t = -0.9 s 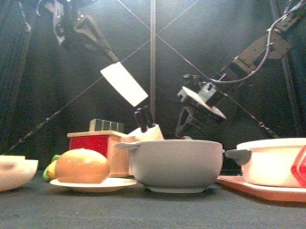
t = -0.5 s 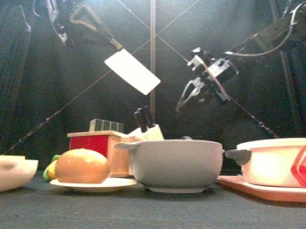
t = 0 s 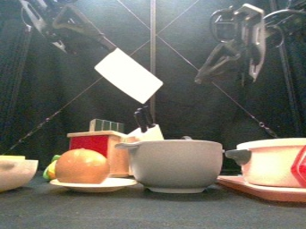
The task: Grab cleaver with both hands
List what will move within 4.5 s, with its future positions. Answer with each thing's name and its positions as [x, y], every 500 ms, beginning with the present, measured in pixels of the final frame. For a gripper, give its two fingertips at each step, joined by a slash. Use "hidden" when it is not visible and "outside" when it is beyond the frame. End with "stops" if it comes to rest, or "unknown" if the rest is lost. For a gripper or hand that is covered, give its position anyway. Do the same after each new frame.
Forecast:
white cleaver with black handle: [124, 72] [159, 75] [186, 71] [203, 58] [218, 47] [214, 68] [221, 73] [230, 76] [236, 73] [243, 69]
left gripper: [104, 38]/[99, 42] [133, 35]/[128, 42] [154, 31]/[150, 40] [166, 26]/[162, 36] [177, 23]/[174, 33] [176, 40]/[172, 48] [181, 44]/[178, 52] [187, 47]/[184, 55] [192, 46]/[189, 54] [197, 45]/[194, 52]
right gripper: [197, 81]/[202, 82] [234, 49]/[243, 52] [257, 34]/[265, 42] [258, 42]/[261, 58] [260, 49]/[259, 73] [293, 74]/[302, 68] outside [291, 69]/[304, 65] [286, 72]/[298, 68] [281, 75]/[291, 71]

